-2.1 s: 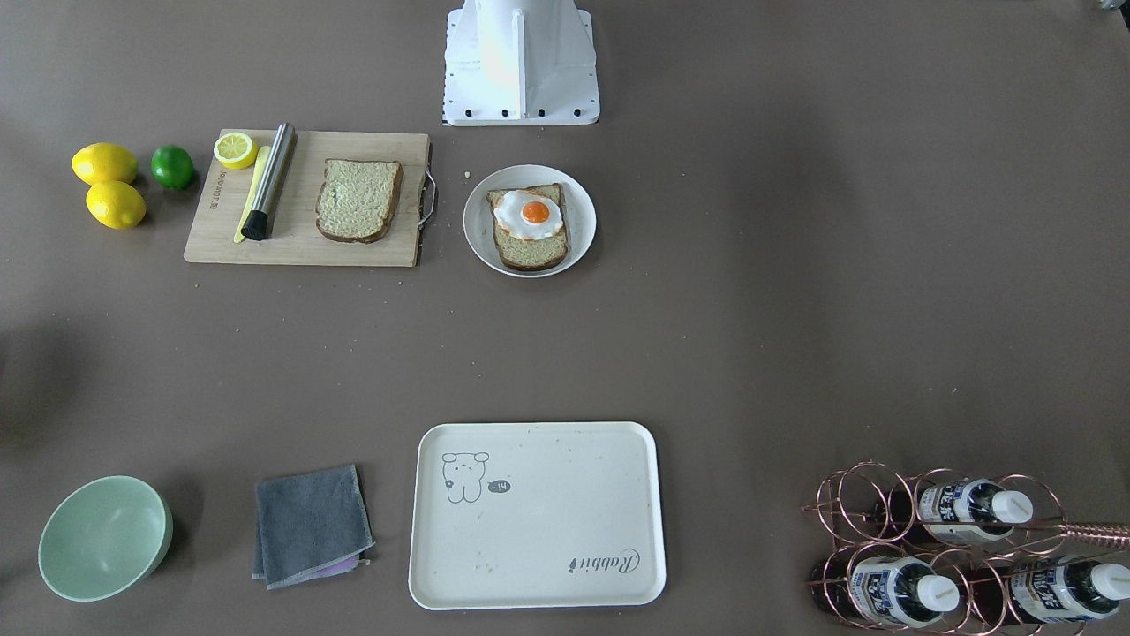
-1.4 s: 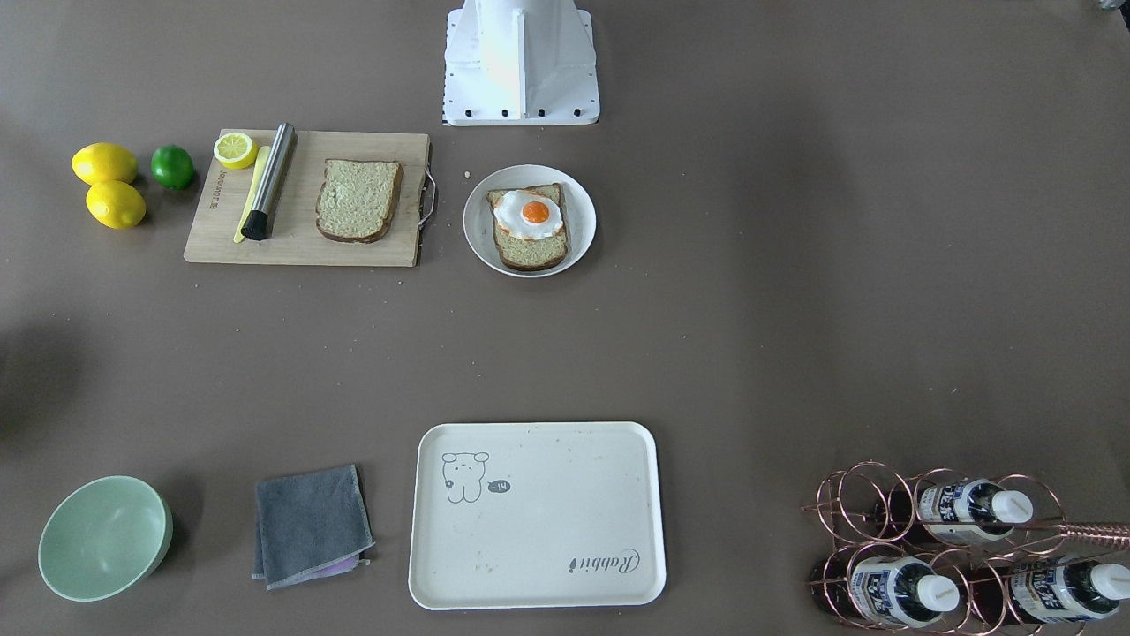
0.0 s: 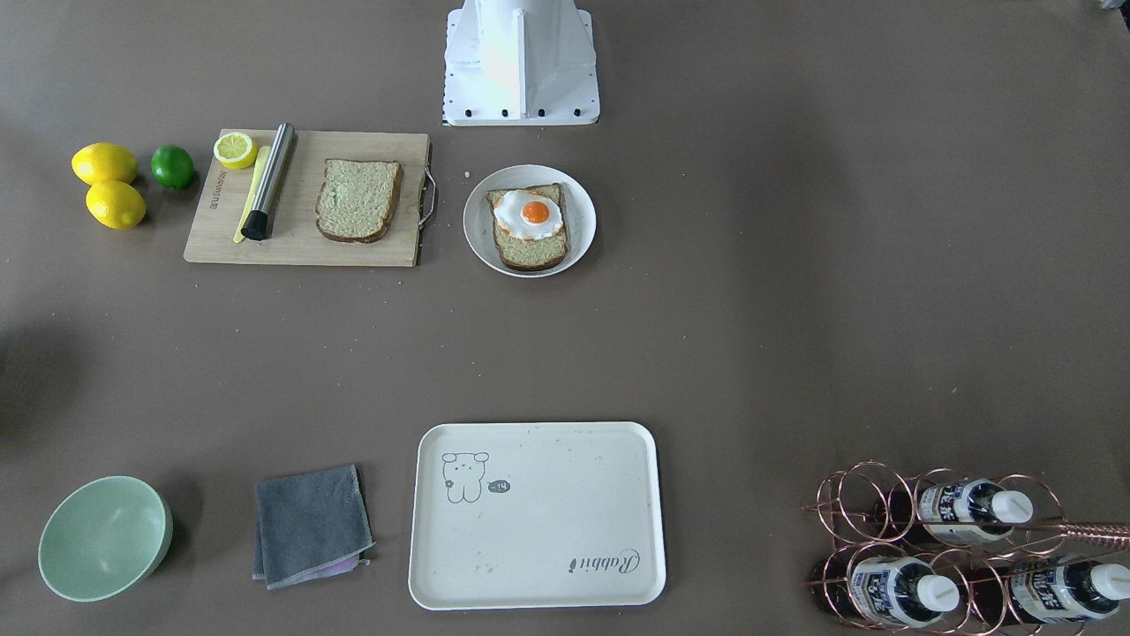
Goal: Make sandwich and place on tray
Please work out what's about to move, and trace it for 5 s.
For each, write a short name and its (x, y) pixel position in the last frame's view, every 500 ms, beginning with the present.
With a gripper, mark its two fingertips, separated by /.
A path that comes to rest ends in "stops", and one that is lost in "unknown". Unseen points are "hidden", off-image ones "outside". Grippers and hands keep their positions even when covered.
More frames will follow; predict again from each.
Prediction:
plain bread slice: (358, 200) (358, 200) (358, 200) (358, 200) (358, 200) (358, 200) (358, 200) (358, 200) (357, 200) (387, 201) (440, 202)
robot's right gripper: outside outside outside (185, 244)/(124, 256) (293, 236)/(238, 245) (334, 219)/(290, 226) (345, 214)/(308, 220) (345, 212)/(314, 217) (340, 212)/(311, 216) (331, 215)/(327, 216) (360, 208)/(355, 209)

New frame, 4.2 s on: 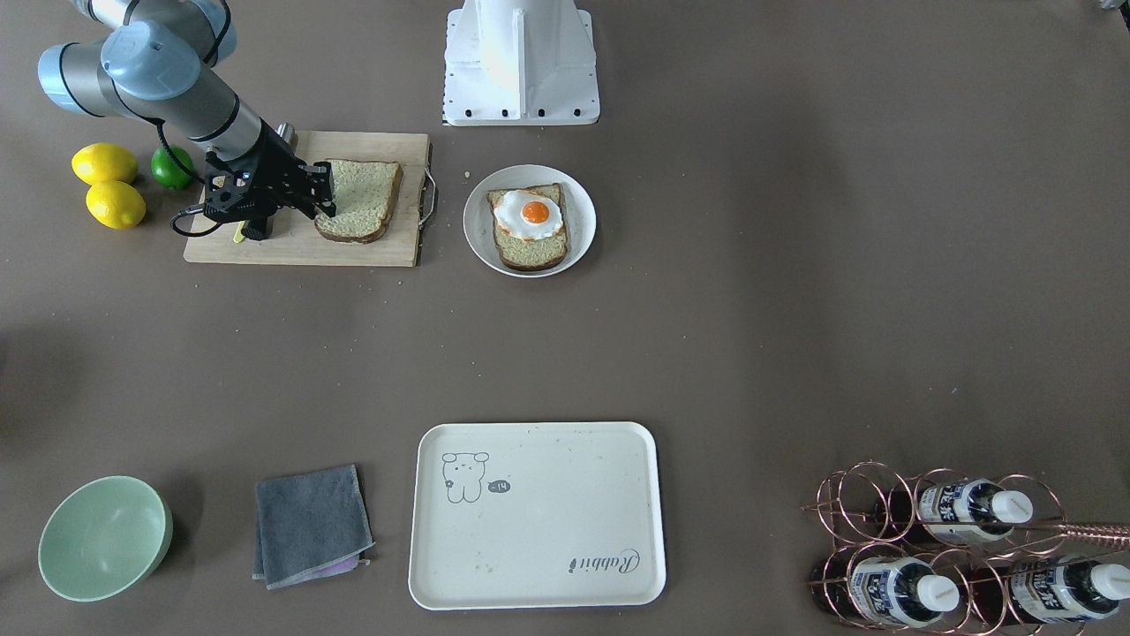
plain bread slice: (357, 200) (410, 201) (463, 203) (517, 205) (524, 208) (530, 211) stops
robot's left gripper: outside outside outside outside outside outside outside outside (1083, 233)/(1024, 231) (913, 232)/(860, 234) (756, 231)/(706, 233)
robot's right gripper: (336, 213)/(316, 216) (337, 214)/(333, 215) (394, 203)/(390, 205) (487, 209)/(484, 211) (517, 222)/(514, 224) (511, 221)/(508, 223) (510, 225)/(507, 226) (526, 224)/(490, 244) (487, 240)/(433, 266) (375, 269)/(316, 286) (212, 297)/(149, 314)

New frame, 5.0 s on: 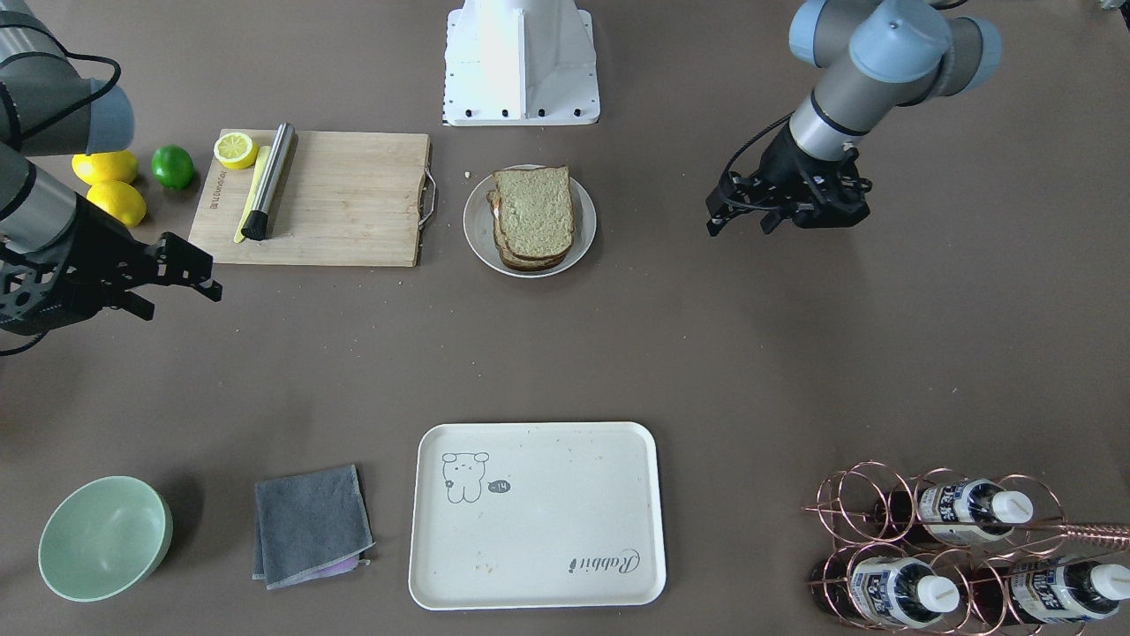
plain bread slice: (533, 212) (533, 212) (533, 212) (533, 212) (530, 212) (530, 232) (541, 346) (551, 456) (549, 505) (546, 513) (544, 514)
round white plate: (530, 221) (530, 221) (530, 221) (530, 221) (528, 221) (528, 241) (538, 355) (547, 464) (546, 514) stops
bread slice with egg topping: (528, 228) (528, 228) (528, 228) (528, 228) (526, 228) (526, 248) (536, 362) (545, 471) (542, 518) stops
robot's left gripper: (764, 231)/(714, 233) (652, 232)/(611, 233) (621, 227)/(590, 227) (607, 218)/(584, 218) (594, 216)/(590, 216) (590, 219)/(589, 218) (610, 288)/(609, 288) (618, 428)/(616, 429) (613, 476)/(611, 477) (621, 462)/(590, 475) (698, 386)/(646, 403)
robot's right gripper: (222, 296)/(160, 313) (61, 291)/outside (28, 279)/outside (26, 275)/outside (24, 273)/outside (27, 270)/outside (31, 266)/outside stops

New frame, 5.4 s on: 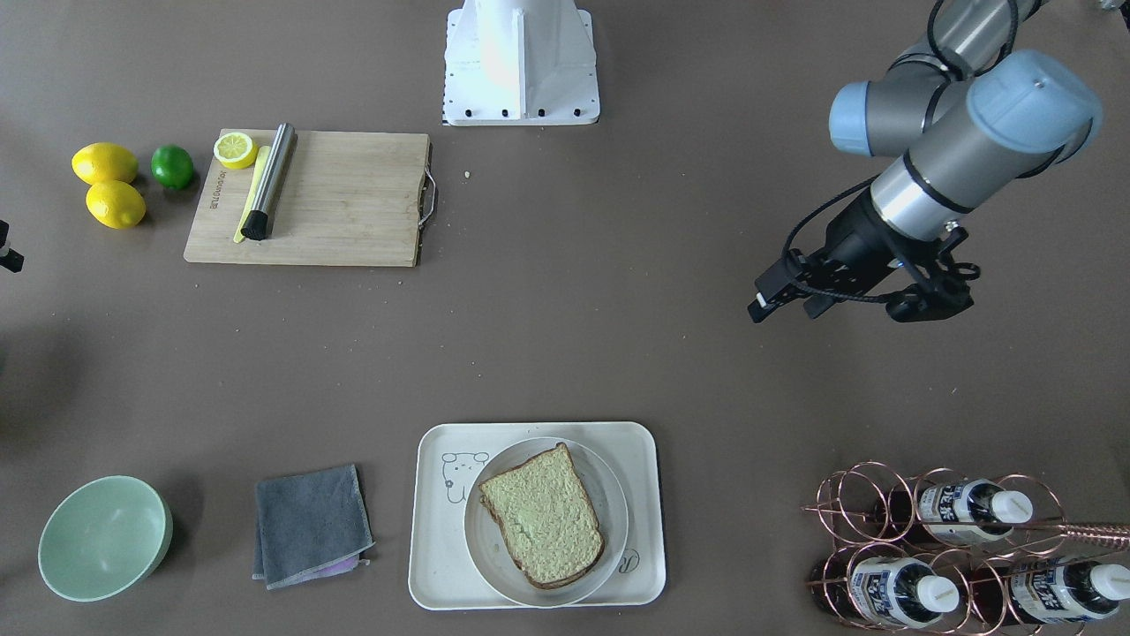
robot's left gripper: (810, 314)/(758, 317) (1022, 272)/(960, 258) outside/(1078, 234) outside/(1095, 225) outside/(1101, 214) outside/(1122, 208) outside outside stops
robot's right gripper: (18, 267)/outside outside outside outside outside outside outside outside outside outside outside

